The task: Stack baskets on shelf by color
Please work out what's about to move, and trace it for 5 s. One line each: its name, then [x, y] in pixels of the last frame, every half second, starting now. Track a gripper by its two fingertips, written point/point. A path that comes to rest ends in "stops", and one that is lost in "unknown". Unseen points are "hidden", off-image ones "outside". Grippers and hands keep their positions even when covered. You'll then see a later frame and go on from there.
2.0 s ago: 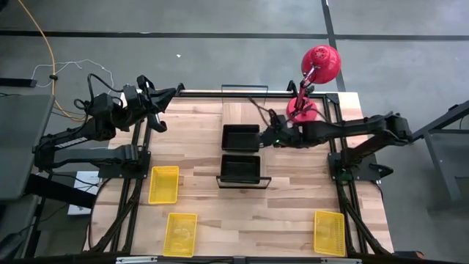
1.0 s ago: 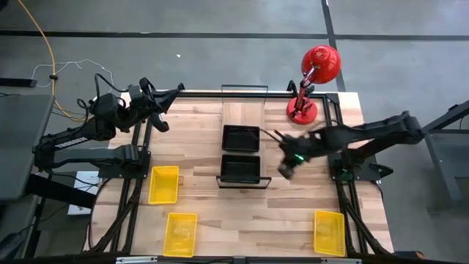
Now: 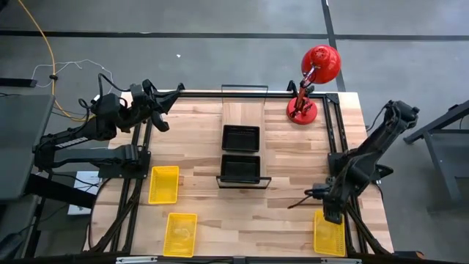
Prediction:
yellow plastic basket: [329, 233] [329, 233] [308, 215] [256, 152] [234, 120] [238, 114] [240, 111] stops
robot's right gripper: [325, 216]/[326, 207] [326, 218]/[328, 209] [317, 213]/[317, 212] [259, 137]/[259, 137] [246, 113]/[246, 113] [255, 109]/[255, 109] [258, 109]/[258, 109] [257, 116]/[257, 116] [255, 116]/[260, 116] [252, 111]/[261, 109] [263, 165]/[266, 157]

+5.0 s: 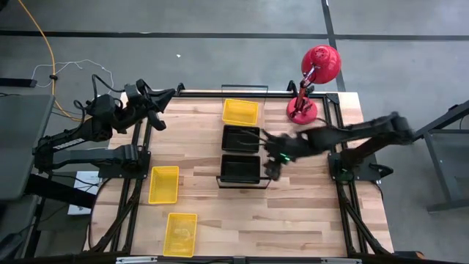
yellow plastic basket: [163, 185] [163, 185] [163, 185] [163, 185] [163, 185] [163, 185] [163, 185] [163, 185] [170, 170] [186, 134] [203, 98]
robot's left gripper: [175, 90]/[175, 90] [183, 97]/[183, 97] [189, 104]/[189, 105] [189, 106]/[190, 112] [191, 124]/[191, 134] [171, 160]/[170, 169] [165, 166]/[165, 174] [167, 165]/[168, 173] [166, 167]/[166, 171] [171, 133]/[171, 133] [190, 94]/[190, 94]
robot's right gripper: [263, 165]/[266, 157] [275, 159]/[276, 153] [277, 161]/[277, 153] [285, 159]/[285, 159] [287, 155]/[287, 155] stops

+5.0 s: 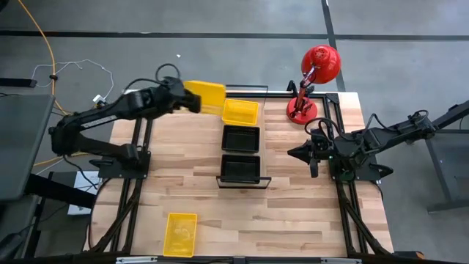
yellow plastic basket: [203, 98] [216, 101] [229, 104] [242, 108] [243, 111] [243, 112] stops
robot's left gripper: [190, 94]/[190, 94] [231, 106]/[231, 106] [227, 105]/[227, 105] [227, 106]/[227, 106] [228, 108]/[228, 108] [225, 103]/[231, 105] [215, 101]/[220, 103] [221, 108]/[221, 108] [224, 112]/[224, 112] [227, 118]/[227, 118] [214, 94]/[214, 94]

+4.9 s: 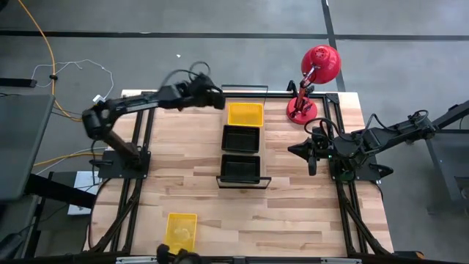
robot's left gripper: [215, 99]/[215, 99] [204, 126]/[204, 126] [195, 129]/[195, 129] [195, 129]/[195, 129] [195, 129]/[195, 130] [198, 135]/[198, 135] [198, 134]/[198, 135] [197, 132]/[198, 136] [197, 130]/[198, 137] [197, 130]/[198, 139] [198, 134]/[199, 143]

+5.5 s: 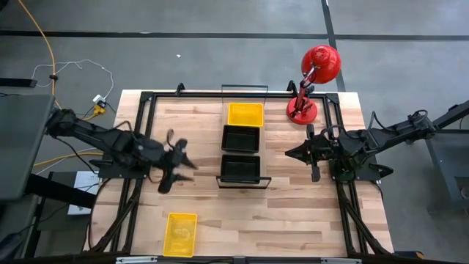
yellow plastic basket: [180, 235] [180, 233] [180, 232] [182, 225] [198, 188] [227, 140] [246, 110] [248, 110] [247, 111] stops
robot's left gripper: [198, 170]/[195, 179] [186, 208]/[182, 218] [184, 211]/[181, 220] [183, 210]/[183, 210] [190, 153]/[190, 153] [210, 110]/[210, 110] [233, 110]/[233, 110] [230, 110]/[230, 110] [231, 112]/[232, 112] [229, 104]/[236, 104] [232, 107]/[233, 108]

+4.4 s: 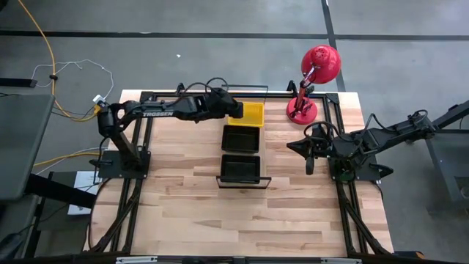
robot's left gripper: [229, 107]/[236, 107] [229, 100]/[233, 103] [221, 146]/[221, 146] [196, 142]/[196, 142] [190, 152]/[190, 152] [189, 148]/[189, 148] [190, 147]/[190, 147] [190, 147]/[190, 147] [190, 147]/[190, 147] [188, 148]/[188, 148] [185, 148]/[185, 148]
robot's right gripper: [287, 145]/[287, 145] [286, 145]/[286, 145] [286, 150]/[286, 150] [286, 149]/[286, 149] [286, 151]/[286, 151] [292, 147]/[292, 147] [296, 147]/[296, 147] [299, 149]/[299, 149] [306, 149]/[306, 149] [295, 155]/[295, 155] [295, 149]/[295, 149]

